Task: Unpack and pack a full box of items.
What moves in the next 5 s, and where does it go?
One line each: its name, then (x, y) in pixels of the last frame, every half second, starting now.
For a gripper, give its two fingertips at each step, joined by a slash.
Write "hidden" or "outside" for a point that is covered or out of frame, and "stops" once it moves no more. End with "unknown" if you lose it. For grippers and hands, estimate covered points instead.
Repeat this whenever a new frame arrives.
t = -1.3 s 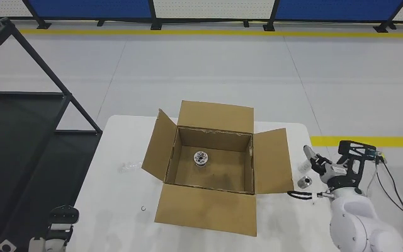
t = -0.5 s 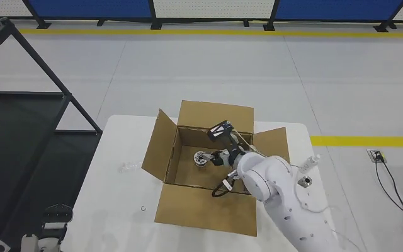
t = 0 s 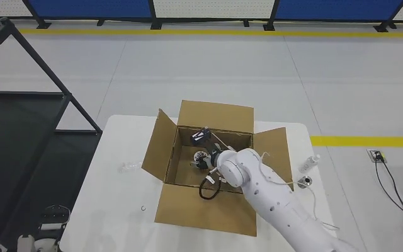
large round metal flange: (201, 159) (204, 156) (207, 154) (210, 151) (233, 151) (256, 151) (280, 151) (318, 185) (316, 196) (308, 198) (305, 198)
robot's right gripper: (190, 164)/(217, 147) (189, 165)/(211, 152) (192, 153)/(202, 147) (202, 153)/(213, 146) (202, 153)/(213, 146) (216, 151)/(227, 143) (272, 152)/(285, 146) (323, 186)/(337, 184) (308, 196)/(320, 194) (303, 198)/(314, 195) (299, 197)/(311, 194)

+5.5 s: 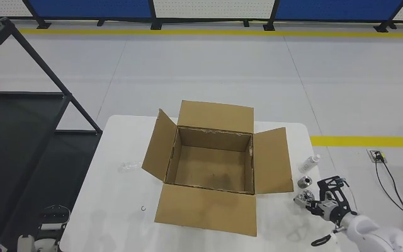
robot's left gripper: (57, 205)/(23, 239) (57, 205)/(23, 239) (57, 205)/(23, 238) (59, 202)/(24, 235) (61, 203)/(26, 238) (55, 206)/(18, 243) (51, 208)/(13, 245) (47, 209)/(8, 247) (54, 207)/(15, 244) (59, 203)/(20, 239) (59, 204)/(20, 238)
robot's right gripper: (293, 200)/(323, 191) (301, 186)/(320, 174) (310, 184)/(315, 170) (299, 189)/(298, 182) (280, 182)/(280, 182) (265, 174)/(265, 174) (256, 171)/(256, 171) (249, 169)/(249, 169) (274, 169)/(274, 169) (296, 193)/(308, 185) (292, 200)/(315, 184)

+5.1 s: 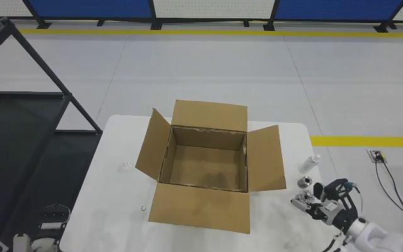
large round metal flange: (305, 198) (305, 198) (305, 198) (305, 197) (313, 183) (272, 171) (230, 158) (194, 150) (188, 149) stops
robot's right gripper: (291, 202)/(317, 185) (296, 208)/(326, 194) (293, 204)/(322, 192) (298, 197)/(310, 192) (305, 184)/(318, 176) (277, 175)/(291, 161) (219, 164)/(230, 150) (186, 154)/(197, 142) stops

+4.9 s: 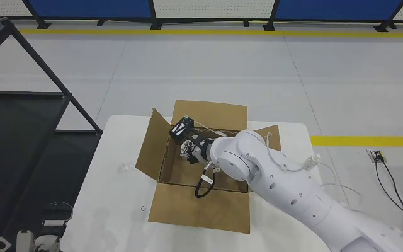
large round metal flange: (188, 149) (190, 150) (191, 154) (192, 154) (193, 155) stops
robot's right gripper: (183, 154)/(194, 143) (183, 155)/(194, 144) (185, 157)/(196, 148) (186, 155)/(197, 148) (186, 158)/(199, 150) (183, 160)/(203, 147) (178, 160)/(204, 142) (173, 154)/(199, 134) (185, 158)/(215, 133) (259, 155)/(305, 145) (297, 180)/(336, 190)

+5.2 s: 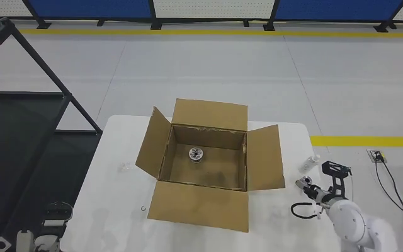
small metal cylinder: (305, 182) (305, 182) (305, 176) (306, 167) (307, 157) (258, 136) (215, 137) (208, 152) (210, 154) stops
robot's right gripper: (296, 181)/(332, 192) (291, 179)/(324, 190) (301, 180)/(308, 182) (305, 174)/(312, 176) (303, 158)/(312, 158) (253, 138)/(261, 135) (213, 141)/(219, 137) (207, 155)/(212, 152) (208, 156)/(213, 153) (204, 159)/(217, 151) (200, 153)/(215, 143)

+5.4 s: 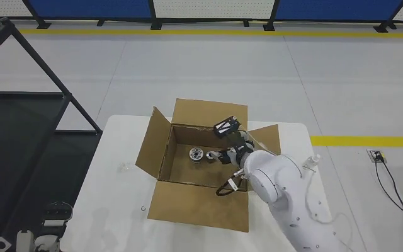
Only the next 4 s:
white plastic bottle: (309, 164) hidden (309, 164) (309, 164) (309, 163) (311, 155) (304, 134) (253, 130) (210, 147)
robot's right gripper: (210, 154)/(244, 135) (290, 152)/(336, 158) (299, 161)/(337, 176) (294, 157)/(328, 171) (307, 160)/(313, 163) (309, 153)/(315, 156) (302, 134)/(310, 135) (248, 127)/(256, 125) (204, 152)/(209, 147)

